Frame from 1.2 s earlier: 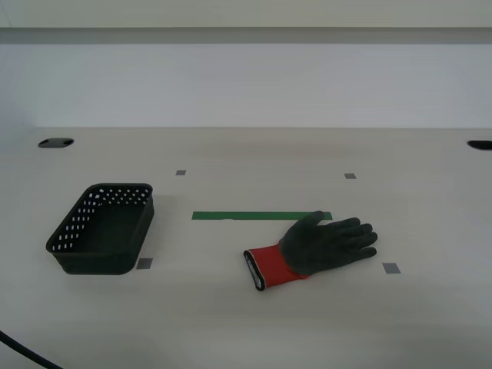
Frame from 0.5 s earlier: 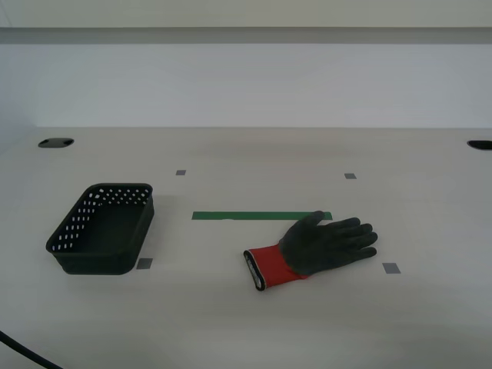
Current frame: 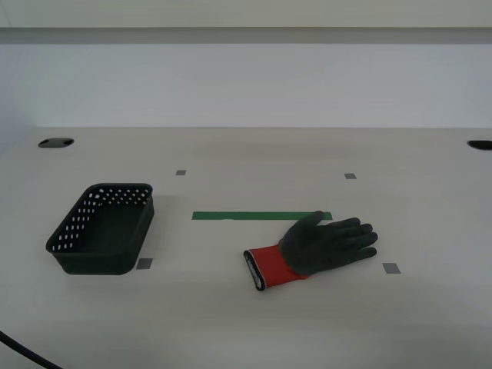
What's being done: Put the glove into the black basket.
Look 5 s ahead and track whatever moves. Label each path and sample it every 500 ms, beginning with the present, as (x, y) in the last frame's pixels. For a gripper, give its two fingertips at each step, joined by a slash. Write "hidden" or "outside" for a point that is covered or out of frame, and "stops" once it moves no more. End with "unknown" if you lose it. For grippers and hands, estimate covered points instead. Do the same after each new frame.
red and black work glove: (310, 251) (310, 251) (310, 251) (310, 251) (310, 251) (310, 251) (310, 251) (310, 251) (314, 250) (325, 247) (330, 242)
robot's left gripper: outside outside (115, 0)/(115, 0) (180, 95)/(180, 95) (226, 192)/(226, 192) (253, 239)/(253, 239) (243, 256)/(243, 256) (242, 267)/(262, 273) (255, 262)/(276, 268) (268, 267)/(276, 269) (284, 254)/(284, 254)

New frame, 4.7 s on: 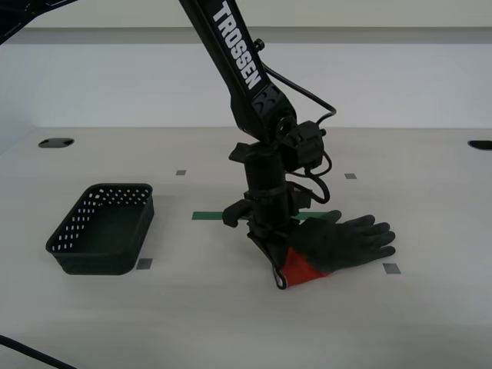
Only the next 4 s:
red and black work glove: (330, 248) (331, 238) (328, 196) (258, 111) (144, 70) (96, 170) (97, 180) (100, 187) (100, 204)
robot's left gripper: (278, 269)/(279, 269) (287, 238)/(287, 238) (294, 167)/(294, 167) (241, 65)/(241, 65) (128, 8)/(128, 8) (72, 128)/(73, 128) (51, 164)/(51, 164) (54, 175)/(59, 175) (44, 167)/(60, 169)

